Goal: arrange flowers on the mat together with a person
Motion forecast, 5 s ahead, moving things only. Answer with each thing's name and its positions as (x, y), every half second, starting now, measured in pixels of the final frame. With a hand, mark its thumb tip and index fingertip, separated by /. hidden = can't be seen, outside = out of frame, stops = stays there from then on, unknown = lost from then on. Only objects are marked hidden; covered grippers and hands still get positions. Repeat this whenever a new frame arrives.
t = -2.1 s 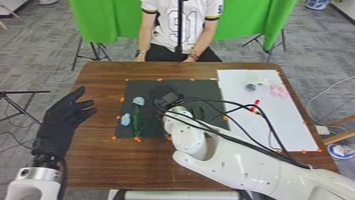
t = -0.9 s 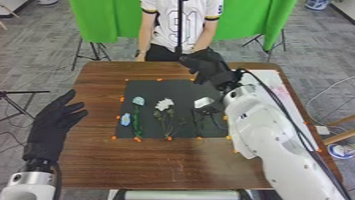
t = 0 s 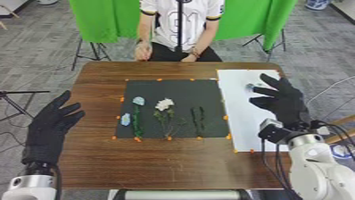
grey-blue flower head: (251, 87) (226, 95) (201, 104) (176, 112) stops
left black-gloved robot hand: (69, 92)/(79, 105) (69, 93)/(80, 106) (70, 94)/(80, 107) (70, 96)/(80, 108) (70, 96)/(81, 109) (71, 96)/(82, 109) (73, 96)/(83, 109) (75, 97)/(85, 109) stops
right black-gloved robot hand: (261, 76)/(254, 89) (260, 76)/(253, 90) (259, 77)/(252, 91) (258, 78)/(251, 92) (257, 79)/(250, 92) (262, 79)/(257, 92) (275, 78)/(268, 86) (283, 80)/(273, 87) (281, 85)/(271, 95) (276, 87)/(270, 98) (276, 80)/(272, 90)
human hand on the left: (149, 54)/(146, 59) (158, 72)/(158, 77) (167, 91)/(170, 94) (175, 109)/(182, 112) (157, 75)/(157, 78) (143, 58)/(139, 61) (143, 61)/(139, 65) stops

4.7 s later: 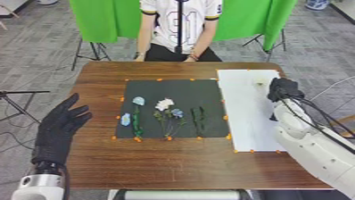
pink flower head: hidden hidden (211, 68) (197, 92) (195, 103) stops
left black-gloved robot hand: (77, 95)/(88, 108) (77, 95)/(87, 108) (77, 95)/(88, 108) (79, 96)/(89, 109) (80, 95)/(89, 108) (80, 94)/(89, 107) (79, 95)/(89, 108) (73, 93)/(83, 106) (72, 98)/(82, 112) (73, 102)/(83, 115) (73, 101)/(84, 114)
right black-gloved robot hand: (274, 87)/(270, 97) (277, 76)/(273, 86) (219, 65)/(220, 75) (193, 85)/(195, 96) (191, 96)/(193, 106) (192, 96)/(194, 108) (194, 91)/(194, 107) (209, 66)/(209, 74) (248, 77)/(243, 90) (245, 83)/(241, 96) (245, 84)/(241, 97)
human hand on the left: (144, 61)/(140, 65) (144, 61)/(140, 65) (144, 61)/(140, 65) (144, 61)/(140, 65) (144, 61)/(140, 65) (144, 61)/(140, 65) (144, 61)/(140, 65) (144, 61)/(140, 65) (144, 61)/(140, 65) (144, 57)/(140, 62) (232, 60)/(236, 61)

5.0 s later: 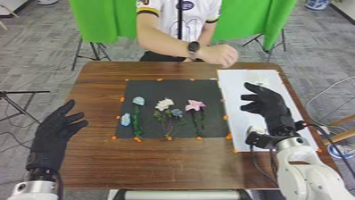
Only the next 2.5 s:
cream flower head: (260, 81) (241, 97) (222, 112) (214, 118) stops
human hand on the left: (232, 60)/(236, 61) (228, 77)/(230, 83) (225, 94)/(224, 106) (202, 48)/(201, 57) (149, 61)/(143, 65) (146, 61)/(141, 66)

